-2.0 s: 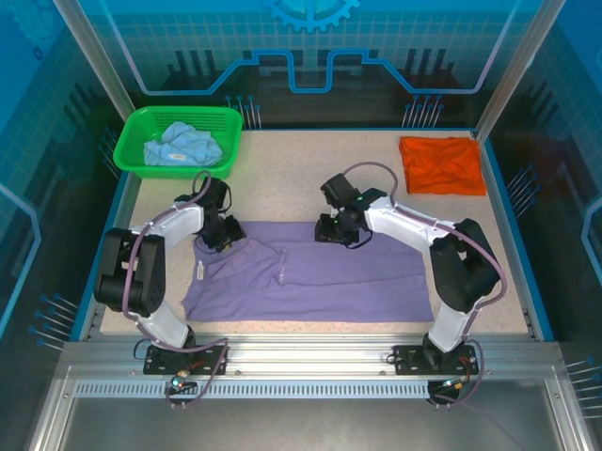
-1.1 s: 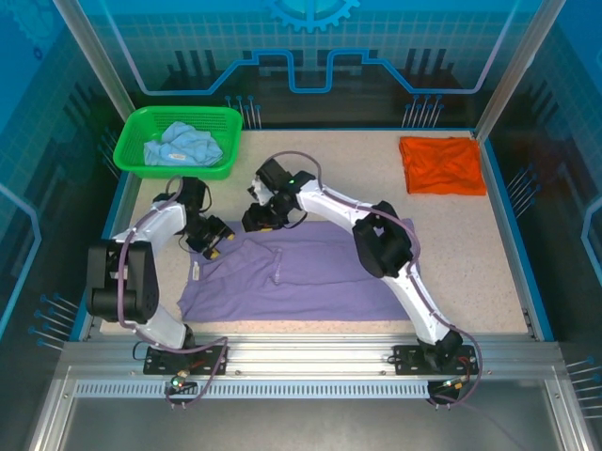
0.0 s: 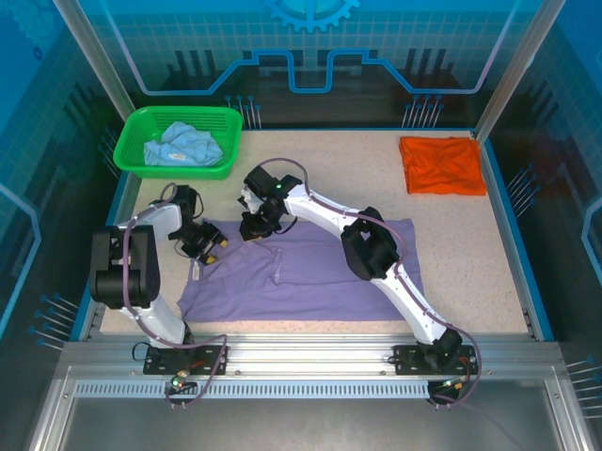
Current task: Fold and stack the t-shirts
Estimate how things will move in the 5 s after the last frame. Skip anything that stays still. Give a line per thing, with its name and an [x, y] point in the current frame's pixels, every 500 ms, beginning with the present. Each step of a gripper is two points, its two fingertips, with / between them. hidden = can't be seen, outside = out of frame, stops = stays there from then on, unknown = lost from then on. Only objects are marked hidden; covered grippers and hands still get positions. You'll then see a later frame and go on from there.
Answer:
purple t-shirt: [305, 272] [305, 272] [305, 272] [305, 272] [305, 272] [305, 272] [301, 270] [295, 268] stops
robot's left gripper: [215, 258]/[223, 248] [214, 258]/[224, 247] [214, 258]/[223, 247] [212, 256]/[222, 245] [207, 249]/[219, 237] [232, 226]/[239, 221] [213, 238]/[221, 232] [200, 235]/[211, 226] [205, 231]/[213, 225] [191, 240]/[199, 234] [189, 223]/[202, 211]
robot's right gripper: [245, 241]/[248, 241] [248, 252]/[248, 252] [251, 265]/[251, 265] [264, 280]/[264, 280] [270, 283]/[279, 279] [339, 217]/[348, 220] [393, 221]/[401, 227] [412, 212]/[414, 215] [381, 210]/[382, 210] [396, 213]/[396, 213] [392, 197]/[396, 201]

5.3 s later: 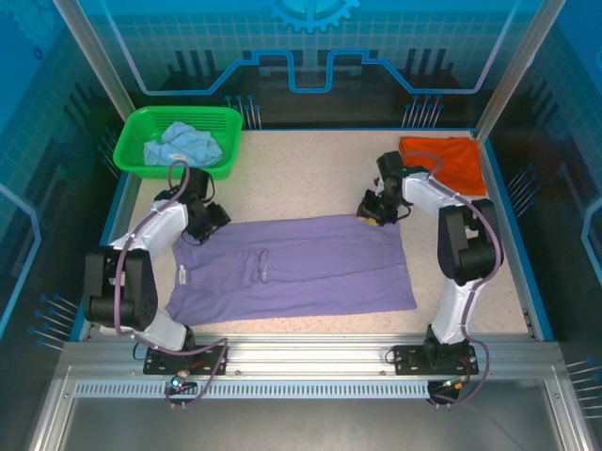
purple t-shirt: [293, 268] [317, 267] [338, 264] [343, 256] [347, 250] [356, 237] [338, 232] [319, 231] [308, 231] stops
robot's left gripper: [210, 232]/[223, 223] [233, 236]/[247, 229] [292, 195]/[308, 189] [271, 194]/[286, 189] [270, 211]/[284, 207] [288, 178]/[306, 170] [243, 164]/[268, 151] [223, 241]/[248, 227] [236, 300]/[248, 291] [247, 328]/[260, 320] [246, 328]/[257, 321]
robot's right gripper: [361, 218]/[367, 221] [392, 252]/[400, 260] [413, 273]/[421, 284] [384, 251]/[396, 259] [338, 265]/[351, 268] [315, 255]/[328, 260] [283, 243]/[294, 250] [258, 239]/[273, 246] [345, 269]/[362, 277] [363, 305]/[377, 314] [356, 313]/[366, 318]

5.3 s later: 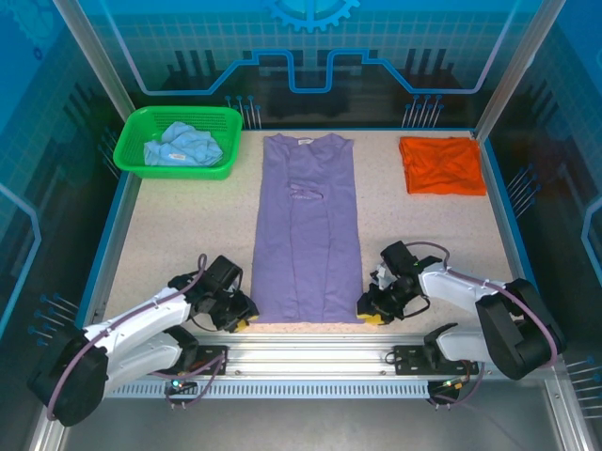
purple t-shirt: [308, 231] [307, 230] [306, 229] [306, 227] [305, 204] [305, 198] [304, 200] [302, 203] [310, 238] [312, 246] [312, 246]
robot's left gripper: [247, 324]/[255, 318] [253, 318]/[254, 317] [250, 322]/[250, 322] [257, 298]/[257, 298] [261, 213]/[261, 213] [259, 196]/[263, 193] [244, 184]/[259, 172] [277, 253]/[286, 248] [245, 304]/[261, 297] [274, 241]/[287, 234] [285, 243]/[299, 236]
robot's right gripper: [357, 316]/[365, 320] [361, 319]/[361, 319] [361, 322]/[361, 322] [357, 294]/[357, 294] [353, 213]/[353, 213] [346, 198]/[346, 198] [354, 190]/[362, 201] [328, 246]/[334, 251] [333, 294]/[346, 301] [346, 241]/[354, 247] [346, 238]/[354, 246]

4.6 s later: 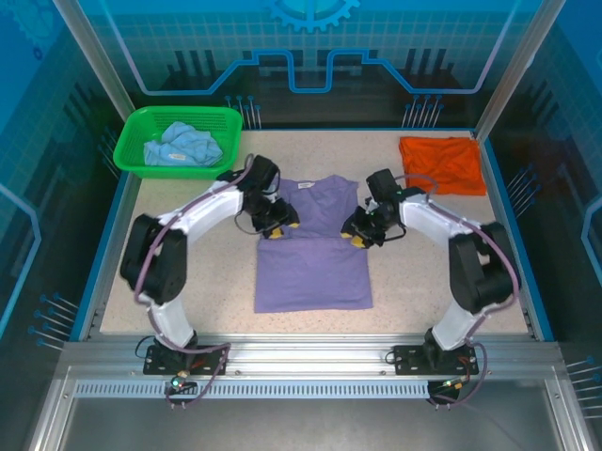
purple t-shirt: [312, 246] [312, 246] [312, 246] [312, 246] [312, 246] [312, 246] [312, 246] [315, 248] [314, 243] [314, 238] [312, 230]
robot's left gripper: [283, 234]/[296, 227] [282, 243]/[300, 235] [257, 237]/[273, 228] [249, 313]/[260, 306] [251, 315]/[261, 307] [253, 317]/[260, 311] [257, 315]/[261, 312] [257, 307]/[258, 306] [252, 320]/[252, 320] [261, 258]/[261, 258] [265, 192]/[265, 192]
robot's right gripper: [344, 236]/[352, 242] [344, 235]/[355, 244] [353, 247]/[367, 257] [367, 294]/[379, 300] [366, 308]/[379, 314] [366, 305]/[373, 308] [368, 307]/[369, 307] [369, 314]/[370, 314] [376, 324]/[376, 324] [365, 260]/[365, 260] [357, 197]/[358, 197]

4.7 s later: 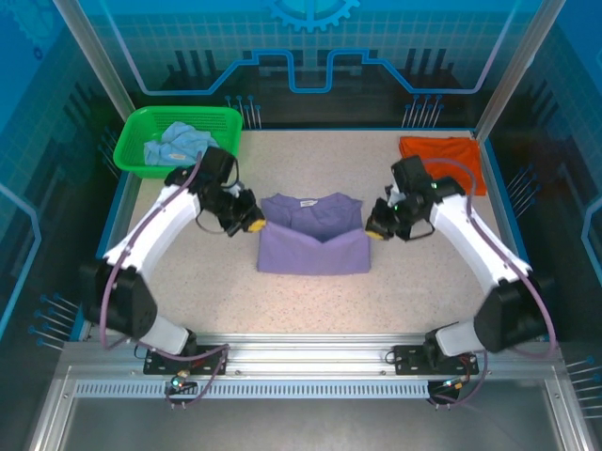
purple t-shirt: [313, 236] [310, 225] [310, 225] [309, 231] [310, 250] [310, 250] [310, 250] [310, 244] [314, 240] [316, 243] [310, 246]
robot's left gripper: [263, 226]/[263, 225] [256, 191]/[265, 182] [267, 180]/[278, 169] [279, 270]/[289, 265] [264, 253]/[278, 246] [256, 226]/[272, 215] [268, 217]/[274, 213] [273, 202]/[273, 201] [279, 190]/[290, 184] [301, 204]/[312, 200] [302, 272]/[316, 268]
robot's right gripper: [368, 233]/[368, 233] [351, 184]/[359, 191] [346, 194]/[356, 203] [328, 256]/[335, 261] [332, 252]/[345, 258] [349, 222]/[368, 227] [355, 222]/[362, 224] [357, 218]/[357, 218] [374, 229]/[375, 230] [371, 221]/[376, 225] [337, 265]/[343, 270]

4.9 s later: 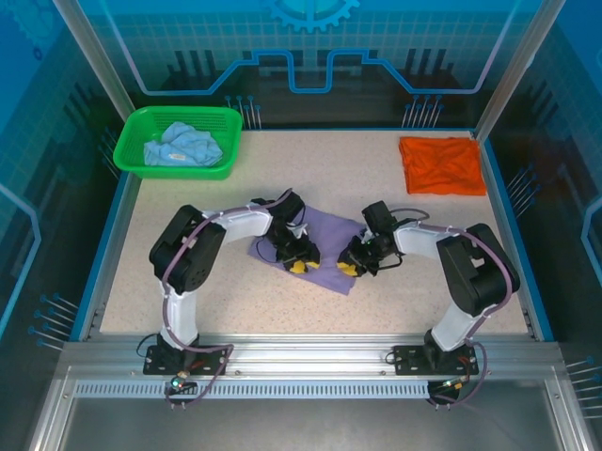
purple t-shirt: [310, 246] [307, 247] [301, 244] [294, 239] [301, 233] [316, 218] [331, 204] [356, 185] [389, 167] [409, 162] [418, 161]
robot's left gripper: [306, 272]/[317, 268] [293, 246]/[309, 241] [299, 215]/[307, 211] [271, 196]/[298, 184] [240, 230]/[269, 217] [234, 256]/[263, 244] [228, 274]/[259, 266] [224, 272]/[257, 264] [222, 274]/[255, 267] stops
robot's right gripper: [340, 267]/[344, 271] [346, 255]/[352, 261] [353, 234]/[356, 237] [358, 223]/[373, 236] [334, 239]/[354, 247] [331, 242]/[341, 244] [339, 218]/[340, 218] [381, 162]/[381, 161] [412, 144]/[412, 144] [424, 135]/[424, 135] [437, 136]/[438, 136]

